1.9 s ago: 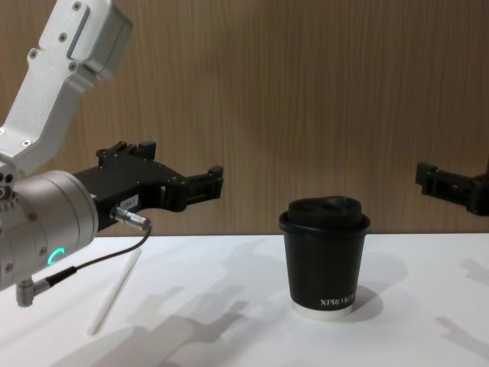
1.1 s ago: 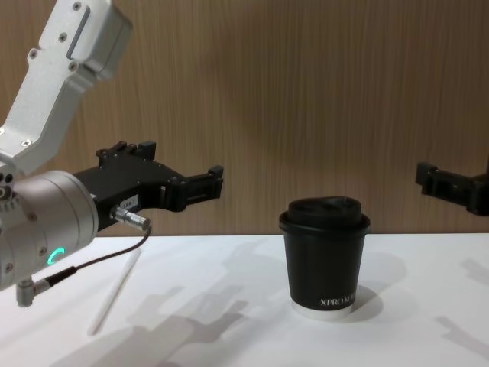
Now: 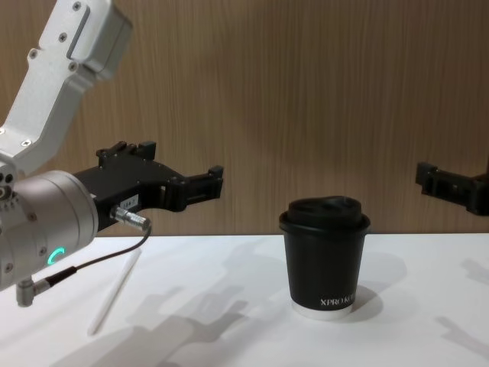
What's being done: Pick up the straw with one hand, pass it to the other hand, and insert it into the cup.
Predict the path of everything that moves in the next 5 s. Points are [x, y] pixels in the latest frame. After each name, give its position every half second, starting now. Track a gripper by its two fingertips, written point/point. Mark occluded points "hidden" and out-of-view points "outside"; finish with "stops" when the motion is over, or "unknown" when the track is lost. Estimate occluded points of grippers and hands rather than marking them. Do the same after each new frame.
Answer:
left gripper: [149, 151]/[218, 180] [152, 168]/[222, 196] [127, 179]/[197, 204] [102, 189]/[173, 211] [88, 212]/[162, 230] [74, 235]/[152, 250] [61, 256]/[141, 268] [50, 273]/[131, 281] [49, 289]/[129, 292] [48, 301]/[127, 305] [52, 311]/[130, 315]

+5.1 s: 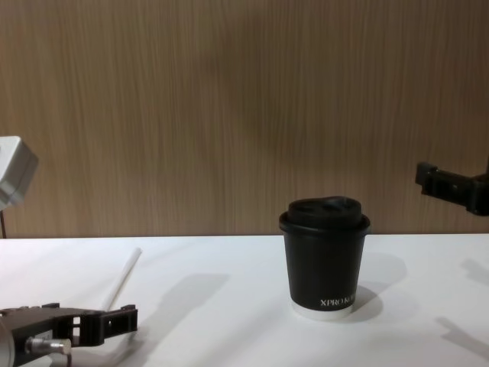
white straw: [115, 291] [116, 291] [118, 292] [118, 293] [118, 293] [118, 293] [118, 293] [118, 293] [119, 293] [119, 292] [127, 291]
left gripper: [53, 313]/[131, 317] [56, 316]/[134, 318] [61, 315]/[128, 317] [66, 315]/[126, 317] [70, 316]/[123, 317] [73, 316]/[120, 318] [77, 316]/[117, 318] [80, 317]/[114, 319] [83, 317]/[110, 319] [87, 318]/[106, 319] [93, 319]/[103, 320]

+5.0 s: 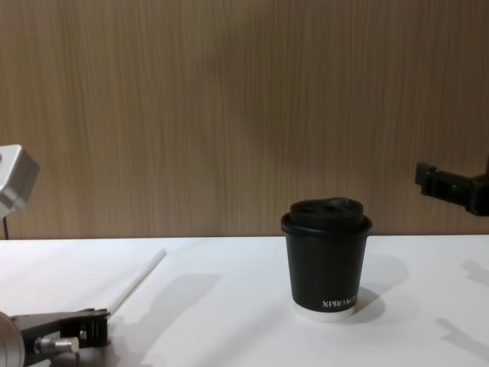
white straw: [128, 291] [129, 290] [129, 285] [125, 247] [133, 185] [155, 123] [188, 95] [220, 86] [248, 80] [270, 76] [275, 75]
left gripper: [93, 319]/[103, 320] [95, 318]/[102, 320] [95, 312]/[102, 314] [89, 277]/[97, 278] [85, 218]/[93, 220] [95, 157]/[103, 159] [119, 130]/[127, 132] [145, 122]/[153, 125] [171, 119]/[179, 121] [191, 117]/[199, 119] [194, 116]/[203, 119]
right gripper: [420, 174]/[487, 168] [421, 174]/[487, 168] [421, 174]/[487, 168] [421, 174]/[487, 168] [421, 174]/[487, 168] [421, 174]/[487, 168] [421, 174]/[487, 168] [421, 174]/[487, 168] [421, 174]/[487, 168] [418, 166]/[485, 163] [406, 133]/[471, 145]

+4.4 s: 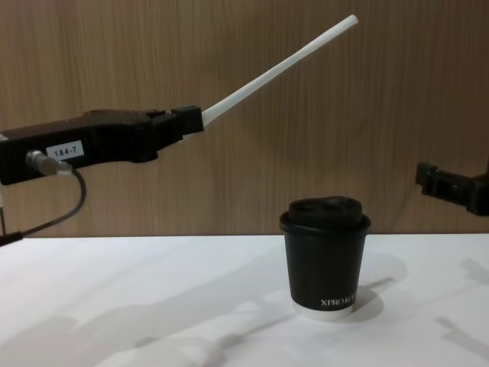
white straw: [269, 76] [273, 76] [278, 75] stops
left gripper: [189, 117]/[198, 119] [193, 116]/[202, 119] [197, 116]/[206, 119] stops
right gripper: [421, 174]/[487, 168] [409, 141]/[475, 150] [397, 108]/[460, 132] [380, 75]/[438, 118] [351, 35]/[397, 109] [325, 0]/[365, 80] [321, 0]/[357, 59] [312, 4]/[354, 62] [304, 8]/[351, 64] [296, 11]/[348, 67] [287, 30]/[341, 82]

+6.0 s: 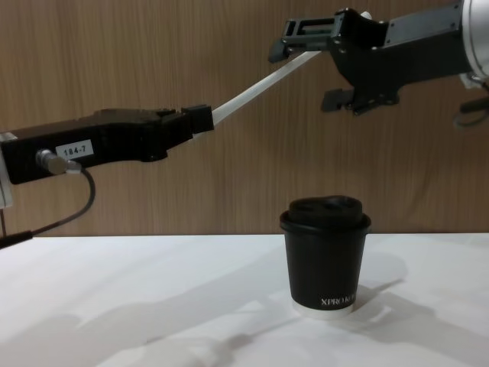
white straw: [280, 74] [281, 77] [283, 82] [287, 93] [289, 92] [290, 92] [293, 106] [296, 98] [301, 79] [307, 56] [313, 57]
left gripper: [199, 115]/[208, 119] [199, 115]/[208, 119] [199, 115]/[208, 119] [199, 115]/[208, 119] [199, 115]/[208, 119] [199, 115]/[209, 119] [197, 114]/[220, 120] [189, 113]/[234, 122] [184, 112]/[238, 122] stops
right gripper: [274, 54]/[326, 102] [273, 62]/[317, 103] [277, 71]/[308, 100] [289, 80]/[300, 91] [291, 81]/[300, 89] [293, 82]/[299, 88] [290, 80]/[296, 86] [290, 70]/[295, 75] [293, 41]/[298, 47] [296, 11]/[299, 15] [295, 9]/[298, 10]

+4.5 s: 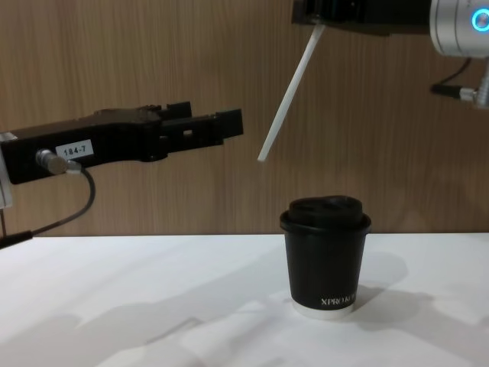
white straw: [307, 56] [313, 57] [318, 58] [322, 67] [322, 82] [321, 93] [322, 100] [323, 103] stops
right gripper: [296, 11]/[299, 15] [295, 9]/[298, 10] [294, 8]/[298, 5] [295, 18]/[299, 13] [294, 34]/[298, 29] [293, 47]/[297, 42] [294, 55]/[299, 50] [296, 59]/[301, 54] stops

